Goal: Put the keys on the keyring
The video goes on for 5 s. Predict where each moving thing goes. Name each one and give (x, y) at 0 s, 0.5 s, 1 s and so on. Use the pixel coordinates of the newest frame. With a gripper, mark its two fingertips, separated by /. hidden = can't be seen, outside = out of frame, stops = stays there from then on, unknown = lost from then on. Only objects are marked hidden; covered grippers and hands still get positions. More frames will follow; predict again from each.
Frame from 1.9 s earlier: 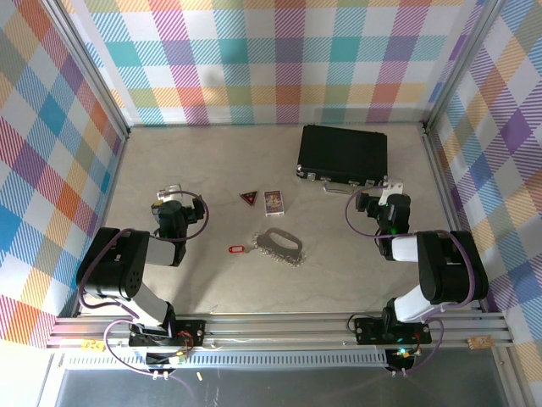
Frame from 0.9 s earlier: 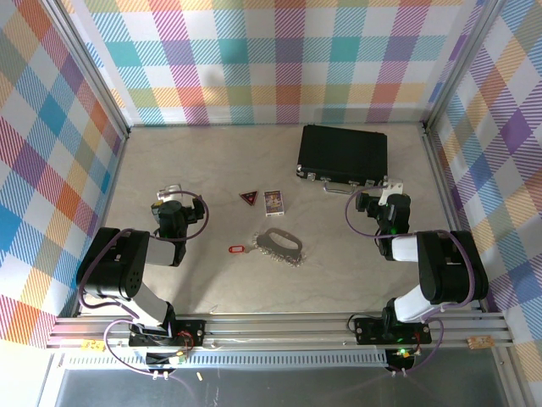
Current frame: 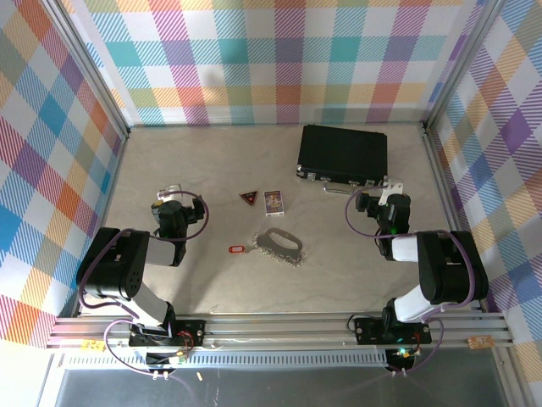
robot's left gripper: (164, 202)/(193, 196) (164, 202)/(193, 196) (163, 197)/(192, 192) (183, 197)/(210, 190) (220, 235)/(245, 235) (231, 243)/(247, 241) (249, 235)/(258, 235) (252, 232)/(260, 233) stops
robot's right gripper: (364, 191)/(393, 194) (364, 191)/(393, 194) (365, 181)/(395, 183) (365, 195)/(394, 204) (331, 234)/(357, 237) (320, 250)/(344, 251) (318, 250)/(343, 250) stops

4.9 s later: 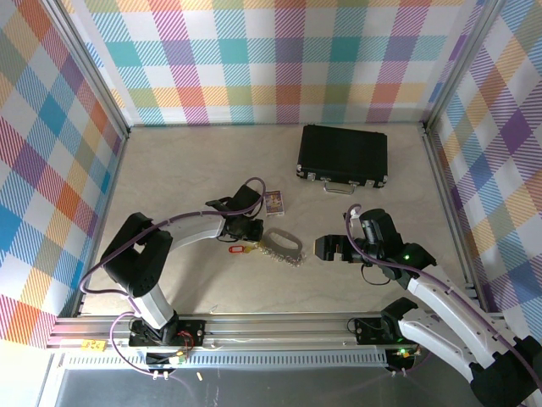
metal keyring holder plate with rings: (279, 247) (280, 246) (280, 246) (283, 244) (287, 243) (290, 242) (289, 246) (293, 253) (311, 269) (303, 272) (290, 273)
robot's left gripper: (254, 233)/(258, 234) (255, 234)/(259, 234) (254, 234)/(260, 235) (257, 234)/(262, 235) (261, 233)/(261, 233) (272, 224)/(272, 225) (284, 236)/(284, 237) (295, 241)/(295, 241) (301, 244)/(301, 245) (297, 253)/(297, 254) (291, 258)/(291, 259)
robot's right gripper: (316, 246)/(340, 247) (316, 246)/(341, 246) (317, 246)/(342, 245) (318, 246)/(343, 246) (318, 246)/(343, 246) (323, 243)/(347, 239) (327, 251)/(340, 229) (333, 252)/(335, 237) (326, 244)/(329, 231) (318, 251)/(321, 241) (299, 265)/(301, 249)

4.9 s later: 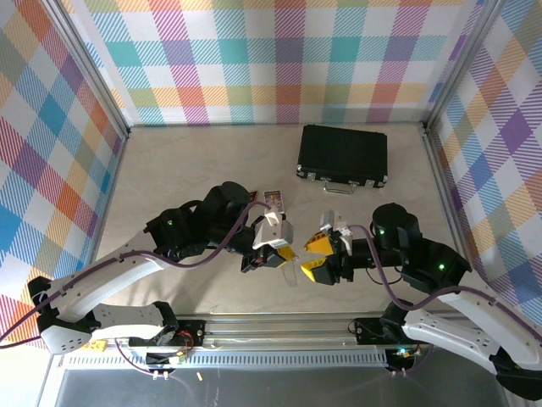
metal keyring holder plate with rings: (290, 271) (293, 277) (293, 283) (290, 287) (292, 289) (292, 286) (289, 282) (299, 287) (291, 280) (303, 286) (304, 286)
robot's left gripper: (292, 257)/(292, 258) (290, 262)/(290, 263) (289, 262)/(289, 263) (290, 263)/(290, 264) (290, 265)/(290, 266) (289, 266)/(289, 267) (293, 260)/(292, 268) (289, 256)/(290, 270) (296, 254)/(295, 266) stops
robot's right gripper: (302, 265)/(305, 248) (293, 263)/(295, 250) (292, 264)/(293, 256) (295, 270)/(296, 259) (292, 268)/(293, 263) (293, 268)/(293, 267) (297, 267)/(297, 266) (302, 268)/(302, 268) stops

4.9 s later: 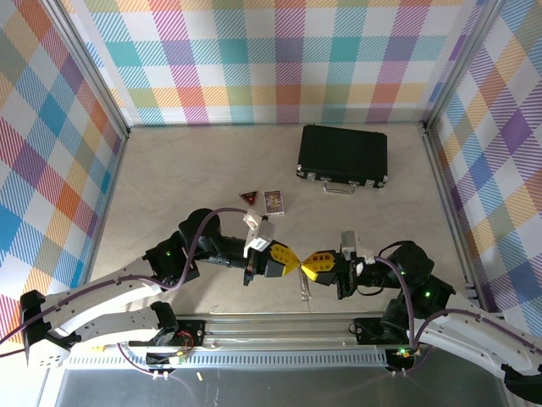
metal keyring holder plate with rings: (305, 286) (300, 285) (295, 284) (298, 290) (295, 282) (292, 281) (294, 280) (295, 279) (297, 279) (292, 280) (292, 281)
robot's left gripper: (298, 263)/(298, 264) (297, 263)/(297, 263) (295, 267)/(295, 267) (296, 266)/(296, 267) (289, 263)/(289, 271) (297, 256)/(296, 266) (300, 257)/(298, 268) (301, 261)/(301, 265) (302, 261)/(301, 262) (293, 261)/(293, 262) (289, 266)/(289, 266)
robot's right gripper: (302, 266)/(302, 265) (303, 270)/(305, 257) (299, 274)/(300, 263) (294, 270)/(294, 269) (299, 272)/(299, 271) (302, 269)/(302, 269) (303, 266)/(303, 265) (303, 263)/(303, 262) (303, 262)/(303, 261) (306, 268)/(308, 255) (298, 269)/(299, 259)

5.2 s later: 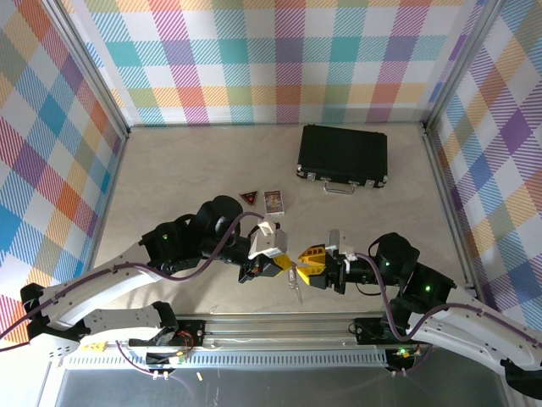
metal keyring holder plate with rings: (295, 282) (289, 285) (291, 286) (291, 282) (291, 282) (291, 282) (283, 278) (274, 275) (266, 272) (254, 274) (242, 275)
robot's left gripper: (290, 266)/(290, 267) (290, 266)/(290, 266) (283, 261)/(284, 273) (290, 260)/(290, 269) (290, 263)/(291, 269) (291, 267)/(291, 268) (286, 263)/(286, 264) (270, 259)/(270, 259) (259, 259)/(259, 259) (251, 255)/(251, 256) (235, 257)/(235, 258)
robot's right gripper: (297, 270)/(298, 260) (290, 269)/(290, 269) (296, 268)/(296, 268) (293, 269)/(293, 268) (293, 269)/(293, 269) (293, 269)/(293, 269) (294, 279)/(296, 259) (292, 261)/(308, 235) (286, 238)/(306, 229) (262, 239)/(279, 232) (238, 251)/(253, 241)

